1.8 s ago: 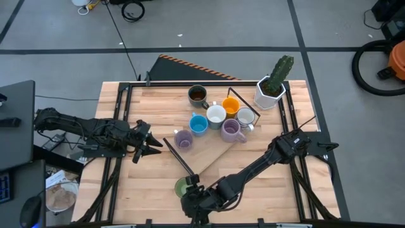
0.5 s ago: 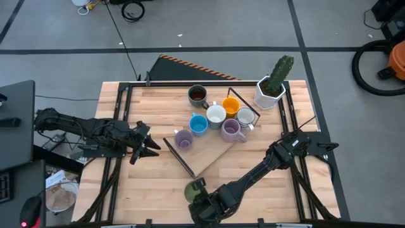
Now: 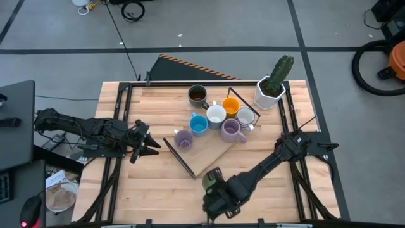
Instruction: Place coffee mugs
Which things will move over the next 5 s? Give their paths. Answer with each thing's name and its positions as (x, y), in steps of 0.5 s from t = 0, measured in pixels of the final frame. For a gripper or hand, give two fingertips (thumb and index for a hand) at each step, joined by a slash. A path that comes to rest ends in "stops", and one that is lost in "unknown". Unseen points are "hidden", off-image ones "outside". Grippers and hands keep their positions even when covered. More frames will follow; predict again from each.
green mug with white handle: (213, 182) (208, 161) (215, 142) (216, 139) stops
robot's left gripper: (161, 147)/(159, 153) (161, 146)/(159, 153) (161, 147)/(159, 153) (161, 145)/(160, 151) (161, 145)/(160, 151) (161, 145)/(160, 151) (161, 144)/(160, 150) (161, 143)/(160, 149) (158, 133)/(158, 140) (159, 120)/(161, 125) (160, 105)/(163, 110)
robot's right gripper: (217, 192)/(216, 191) (213, 172)/(213, 172) (215, 157)/(215, 157) (218, 151)/(218, 151) (217, 148)/(217, 147) (217, 147)/(216, 143) (217, 150)/(215, 142) (216, 150)/(213, 139) (216, 151)/(213, 139) (211, 147)/(208, 134) (209, 141)/(206, 127)

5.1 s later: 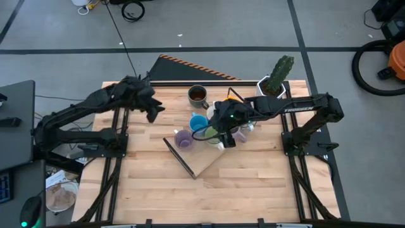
dark gray mug: (198, 97) (198, 97) (198, 97) (198, 97) (198, 97) (198, 97) (198, 96) (197, 94) (194, 88) (191, 81) (195, 101)
human hand: outside outside outside outside (158, 226)/(165, 219) (166, 226)/(175, 217) (167, 226)/(176, 218) (169, 226)/(178, 219) (170, 226)/(178, 220) outside outside
robot's left gripper: (162, 104)/(165, 108) (169, 96)/(171, 101) (172, 86)/(175, 91) (182, 79)/(182, 86) (192, 87)/(191, 94) (195, 94)/(193, 100) (194, 95)/(191, 101) (193, 97)/(192, 100) (192, 97)/(191, 98) (188, 87)/(187, 88) (189, 117)/(188, 118)
robot's right gripper: (210, 139)/(207, 125) (211, 136)/(208, 122) (209, 125)/(207, 111) (210, 127)/(209, 113) (211, 133)/(210, 119) (212, 137)/(211, 123) (212, 137)/(211, 123) (213, 140)/(212, 126) (214, 139)/(213, 125) (214, 127)/(217, 113) (208, 120)/(213, 107)

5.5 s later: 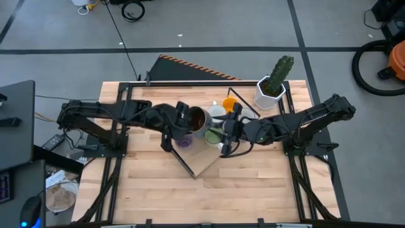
dark gray mug: (199, 122) (199, 122) (199, 123) (198, 126) (199, 129) (199, 134) (199, 141) (198, 147) (197, 154) (198, 152) (199, 149)
robot's left gripper: (193, 129)/(192, 131) (195, 130)/(194, 132) (195, 130)/(194, 133) (196, 131)/(194, 135) (197, 131)/(194, 140) (195, 134)/(191, 144) (185, 138)/(182, 148) (173, 148)/(170, 157) (158, 138)/(156, 147) stops
robot's right gripper: (209, 129)/(212, 118) (208, 128)/(210, 122) (209, 127)/(210, 124) (209, 129)/(209, 127) (210, 133)/(210, 131) (210, 136)/(210, 134) (217, 147)/(217, 145) (217, 156)/(217, 154) (208, 158)/(209, 156) (204, 155)/(205, 153) (208, 154)/(209, 152)

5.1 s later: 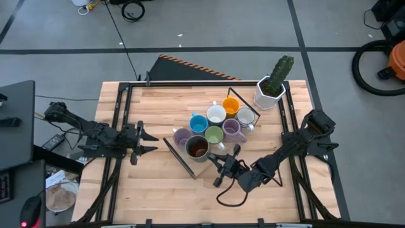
robot's left gripper: (159, 140)/(158, 148) (159, 140)/(158, 148) (159, 141)/(158, 149) (159, 142)/(157, 150) (158, 146)/(156, 154) (158, 148)/(156, 155) (158, 146)/(156, 154) (153, 139)/(151, 147) (150, 136)/(148, 145) (155, 138)/(154, 146) (154, 138)/(152, 147)
robot's right gripper: (209, 155)/(210, 153) (212, 159)/(213, 157) (209, 159)/(211, 158) (208, 159)/(210, 157) (206, 164)/(208, 160) (207, 169)/(211, 160) (228, 160)/(231, 150) (244, 141)/(244, 131) (252, 129)/(252, 120) (253, 121)/(252, 114) (252, 116)/(251, 110)

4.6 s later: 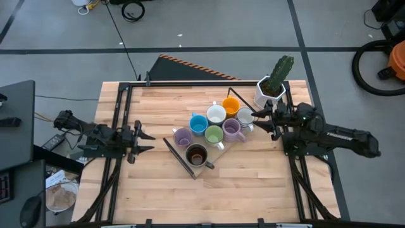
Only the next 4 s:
robot's right gripper: (252, 121)/(251, 114) (253, 114)/(252, 108) (256, 106)/(256, 101) (262, 91)/(264, 88) stops

